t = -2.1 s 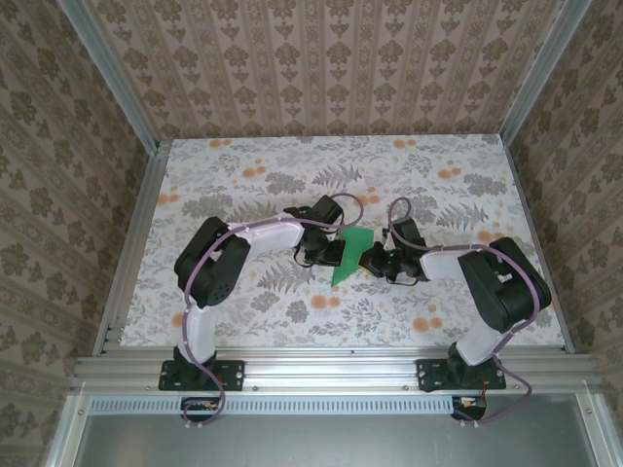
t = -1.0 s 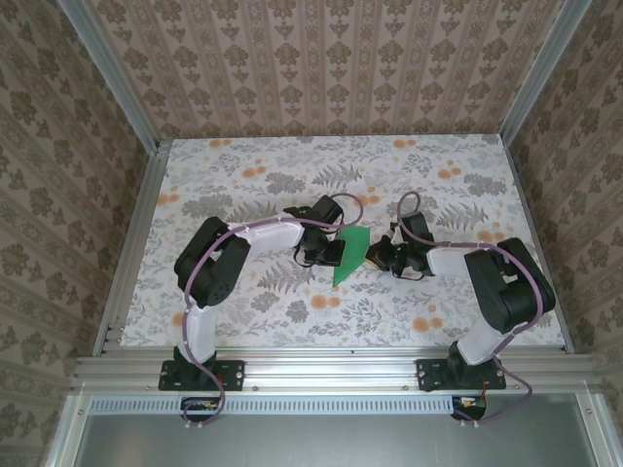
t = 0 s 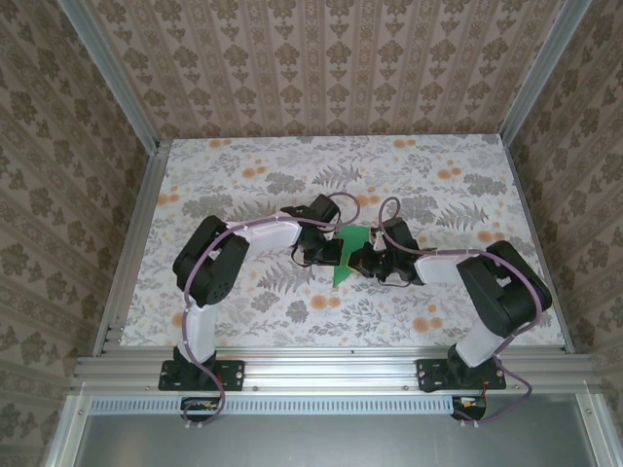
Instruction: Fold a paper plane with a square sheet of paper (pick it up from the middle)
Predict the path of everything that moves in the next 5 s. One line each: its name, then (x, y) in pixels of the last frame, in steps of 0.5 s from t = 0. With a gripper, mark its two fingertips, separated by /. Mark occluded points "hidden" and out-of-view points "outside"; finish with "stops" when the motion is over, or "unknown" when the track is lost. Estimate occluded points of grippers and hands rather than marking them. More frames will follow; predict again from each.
robot's left gripper: (335, 264)/(335, 264) (335, 264)/(335, 264) (335, 264)/(335, 264) (335, 264)/(335, 264) (335, 264)/(335, 264) (327, 256)/(332, 256) (340, 250)/(341, 250) (336, 259)/(337, 259) (335, 259)/(335, 259) (333, 262)/(334, 262) (330, 263)/(333, 263)
robot's right gripper: (347, 264)/(348, 264) (348, 265)/(349, 266) (338, 276)/(338, 276) (335, 274)/(335, 274) (335, 281)/(337, 282) (369, 249)/(376, 255) (359, 257)/(366, 264) (355, 255)/(362, 261) (352, 254)/(358, 259) (349, 251)/(355, 255) (352, 258)/(353, 258)

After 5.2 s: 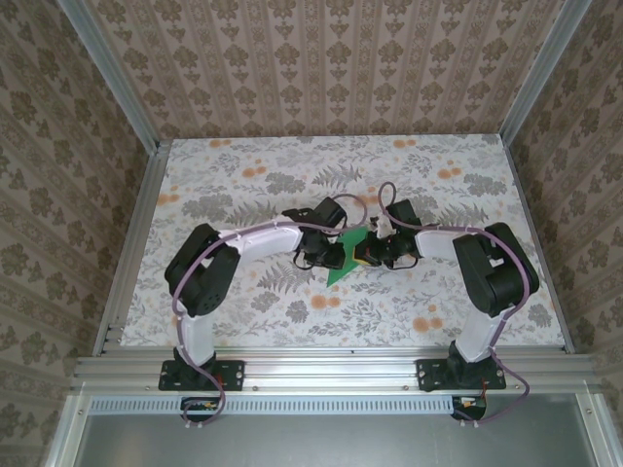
robot's left gripper: (332, 264)/(338, 265) (338, 271)/(349, 276) (334, 272)/(344, 277) (334, 273)/(341, 277) (333, 272)/(340, 276) (336, 273)/(336, 273) stops

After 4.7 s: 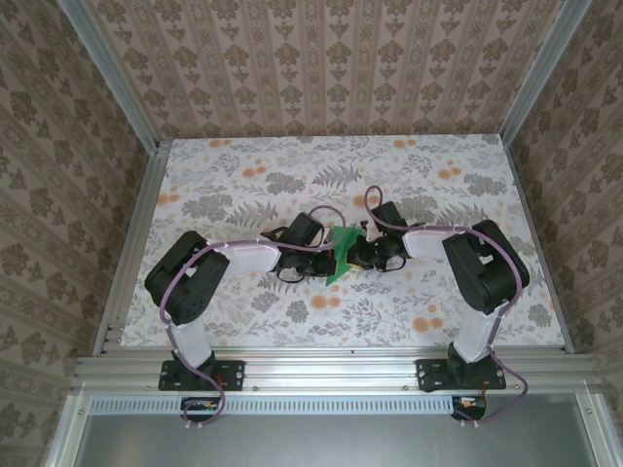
robot's right gripper: (347, 263)/(347, 263) (347, 263)/(347, 263) (347, 263)/(348, 264) (347, 263)/(348, 264) (347, 263)/(348, 264) (346, 257)/(347, 258) (336, 249)/(337, 249) (337, 252)/(337, 253) (336, 252)/(338, 253) (344, 238)/(346, 240) (336, 250)/(338, 251)

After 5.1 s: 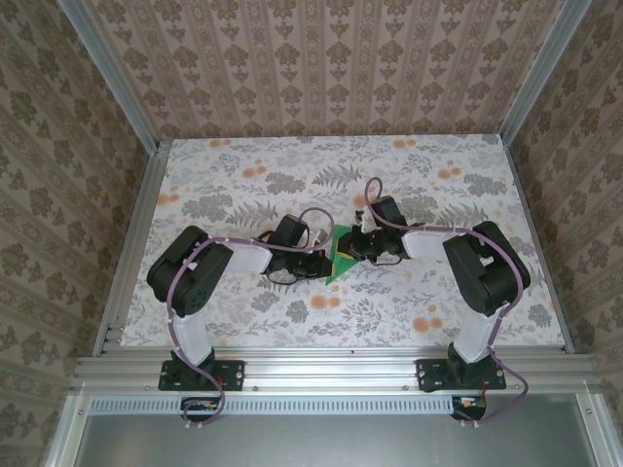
robot's left gripper: (332, 273)/(332, 273) (331, 272)/(333, 272) (330, 272)/(335, 271) (328, 273)/(329, 273) (328, 272)/(329, 272) (328, 272)/(328, 272) (328, 272)/(329, 272) (322, 269)/(329, 268) (337, 260)/(338, 260) (336, 265)/(336, 265) (333, 272)/(334, 272)

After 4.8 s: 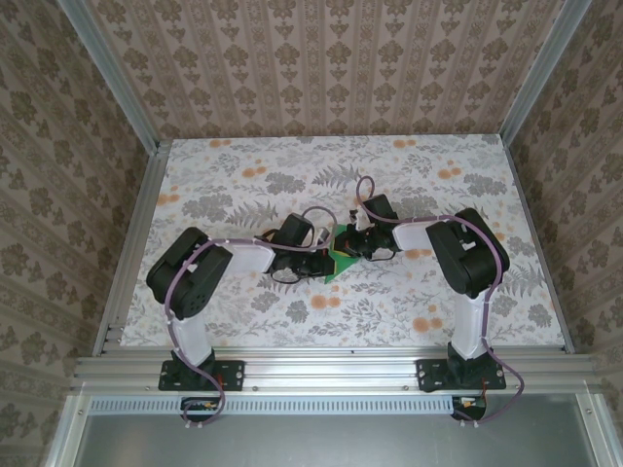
robot's left gripper: (333, 271)/(334, 271) (332, 272)/(333, 272) (331, 277)/(332, 277) (329, 280)/(329, 280) (317, 283)/(318, 283) (333, 263)/(333, 263) (331, 268)/(331, 268) stops
robot's right gripper: (333, 249)/(334, 250) (333, 250)/(334, 250) (333, 250)/(334, 250) (333, 250)/(333, 251) (332, 250)/(333, 250) (332, 250)/(333, 251) (332, 250)/(333, 251) (343, 236)/(345, 238) (335, 254)/(336, 255) (334, 254)/(335, 254) (335, 245)/(336, 246)

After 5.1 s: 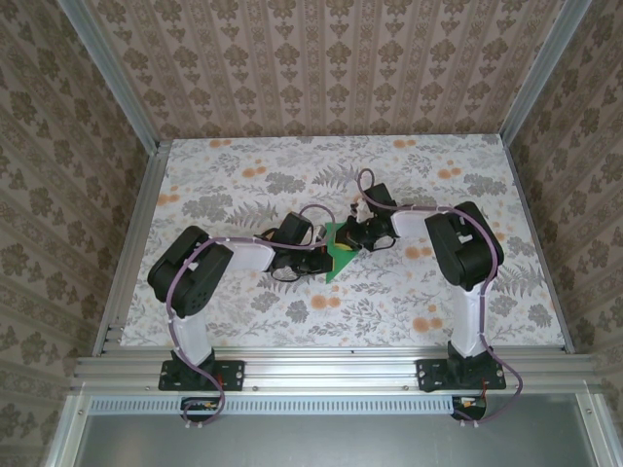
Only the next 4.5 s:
green folded paper: (340, 248) (340, 247) (340, 246) (336, 256) (335, 257) (335, 260) (338, 276) stops
robot's left gripper: (331, 269)/(331, 269) (331, 270)/(331, 269) (330, 270)/(330, 270) (324, 277)/(324, 277) (315, 268)/(317, 268) (317, 264)/(320, 264) (311, 250)/(313, 249) (307, 244)/(310, 244) (310, 246)/(313, 245) (330, 263)/(332, 263)
robot's right gripper: (335, 243)/(336, 244) (339, 229)/(340, 230) (353, 209)/(354, 211) (348, 211)/(350, 213) (330, 249)/(332, 250) (333, 256)/(334, 257) (335, 248)/(340, 250) (360, 252)/(367, 254) (340, 263)/(345, 265) (331, 261)/(333, 262)

